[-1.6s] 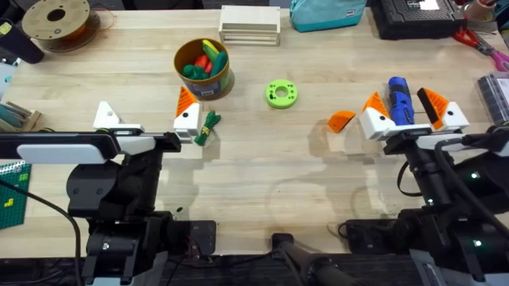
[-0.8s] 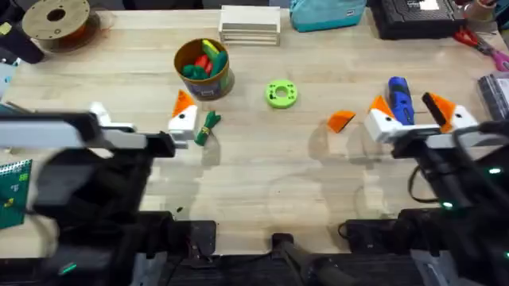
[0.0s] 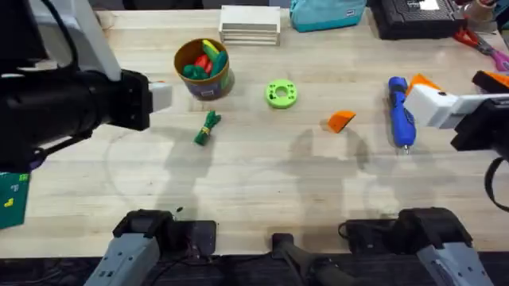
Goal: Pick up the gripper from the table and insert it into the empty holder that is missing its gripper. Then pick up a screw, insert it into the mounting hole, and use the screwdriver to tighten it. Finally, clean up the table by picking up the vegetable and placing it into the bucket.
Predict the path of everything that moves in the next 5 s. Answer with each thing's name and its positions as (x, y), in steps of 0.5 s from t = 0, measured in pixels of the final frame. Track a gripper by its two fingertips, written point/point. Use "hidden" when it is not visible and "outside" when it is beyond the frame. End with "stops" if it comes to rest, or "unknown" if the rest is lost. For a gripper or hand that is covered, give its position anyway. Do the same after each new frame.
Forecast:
orange gripper finger piece: (340, 121) (340, 121) (340, 121) (340, 121) (340, 121) (340, 121) (340, 121) (340, 121) (340, 121) (340, 122) (331, 114)
left gripper: (99, 83)/(161, 82) (123, 49)/(199, 70) (151, 34)/(235, 74) (196, 93)/(263, 136) (206, 103)/(269, 148) (208, 104)/(271, 151) (214, 109)/(273, 155) (217, 112)/(274, 156) stops
right gripper: (418, 75)/(477, 72) (418, 75)/(477, 73) (418, 75)/(476, 73) (418, 75)/(476, 73) (419, 73)/(478, 71) (420, 70)/(481, 69) (389, 83)/(442, 75) (344, 112)/(381, 98) (329, 126)/(353, 113) (330, 128)/(345, 119) (323, 118)/(332, 114)

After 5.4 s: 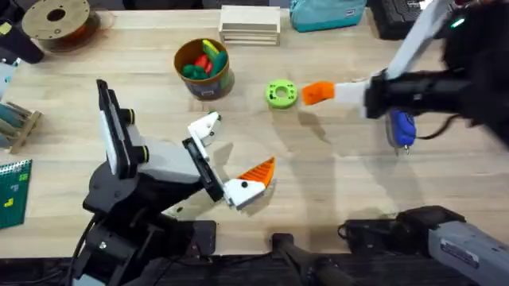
orange gripper finger piece: (313, 95) (253, 111) (244, 116) (236, 120) (227, 125) (217, 124) (209, 121) (213, 123) (214, 124) (231, 134) (234, 136)
left gripper: (217, 112)/(274, 156) (217, 112)/(274, 156) (216, 111)/(274, 156) (215, 111)/(273, 155) (214, 110)/(273, 154) (210, 110)/(270, 148) (202, 108)/(264, 139) (207, 109)/(267, 145) (209, 110)/(269, 147) (252, 131)/(278, 173) (259, 135)/(280, 179)
right gripper: (306, 94)/(313, 98) (255, 106)/(260, 112) (247, 110)/(253, 117) (239, 113)/(245, 122) (231, 117)/(237, 126) (214, 114)/(223, 125) (203, 112)/(213, 124) (207, 114)/(216, 125) (210, 116)/(218, 126) (207, 128)/(228, 136) (222, 87)/(241, 100)

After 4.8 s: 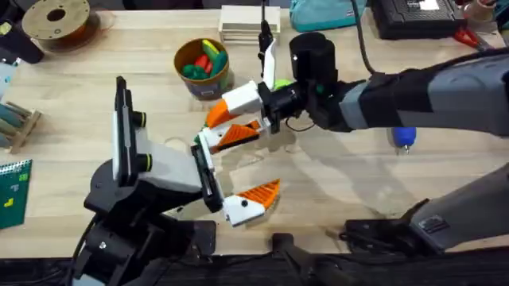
right gripper: (208, 126)/(229, 133) (239, 44)/(254, 62) (250, 72)/(271, 74) (260, 93)/(280, 86) (267, 98)/(279, 92) (269, 98)/(276, 93) (270, 98)/(275, 94) (267, 101)/(279, 93) (263, 101)/(281, 91) (266, 99)/(278, 92) (271, 95)/(275, 92)

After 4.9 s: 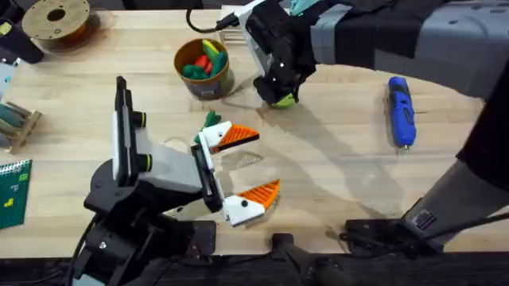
right gripper: (270, 97)/(274, 94) (271, 89)/(275, 86) (272, 81)/(276, 79) (259, 88)/(263, 86) (227, 123)/(231, 121) (220, 132)/(224, 129) (220, 133)/(224, 131) (219, 135)/(223, 132) (218, 136)/(223, 133) (233, 139)/(244, 127) (259, 151)/(276, 126)

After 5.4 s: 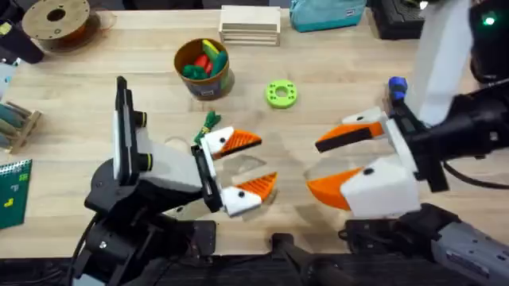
orange gripper finger piece: (238, 142) (246, 156) stops
small black screw: (223, 140) (227, 156) stops
blue electric screwdriver: (402, 113) hidden hidden (402, 113) (402, 113) (401, 113) (398, 108) (396, 78) (380, 56) (314, 63) (266, 67)
left gripper: (262, 141)/(277, 172) (269, 154)/(269, 156) stops
right gripper: (307, 183)/(316, 146) (300, 179)/(310, 146) (350, 138)/(376, 125) (389, 103)/(428, 106) (386, 93)/(419, 98) (383, 99)/(413, 102) (387, 95)/(410, 97) (387, 66)/(412, 66) (371, 49)/(399, 42) (294, 75)/(330, 48) (248, 79)/(282, 48)

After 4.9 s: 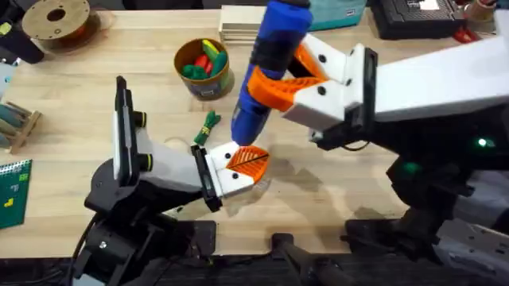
orange gripper finger piece: (246, 156) (246, 156) (246, 156) (246, 156) (246, 156) (246, 156) (246, 156) (246, 156) (246, 156) (244, 152) (235, 136)
small black screw: (227, 156) (227, 156) (227, 156) (227, 156) (227, 156) (227, 156) (227, 156) (227, 156) (227, 156) (226, 151) (220, 133)
blue electric screwdriver: (270, 68) (254, 64) (248, 68) (246, 70) (243, 74) (243, 75) (254, 54) (297, 30) (350, 68) hidden (352, 75)
left gripper: (269, 154)/(269, 156) (269, 154)/(269, 156) (269, 154)/(269, 156) (269, 154)/(269, 156) (269, 154)/(269, 156) (269, 154)/(269, 156) (269, 154)/(269, 156) (269, 154)/(269, 156) (269, 154)/(269, 156) (267, 150)/(271, 161) (259, 134)/(280, 178)
right gripper: (251, 80)/(285, 49) (236, 75)/(272, 44) (231, 76)/(266, 48) (230, 75)/(263, 49) (228, 76)/(260, 51) (227, 76)/(258, 52) (242, 52)/(278, 24) (282, 19)/(308, 6) (341, 75)/(351, 61) (335, 97)/(340, 71) (325, 127)/(340, 71)

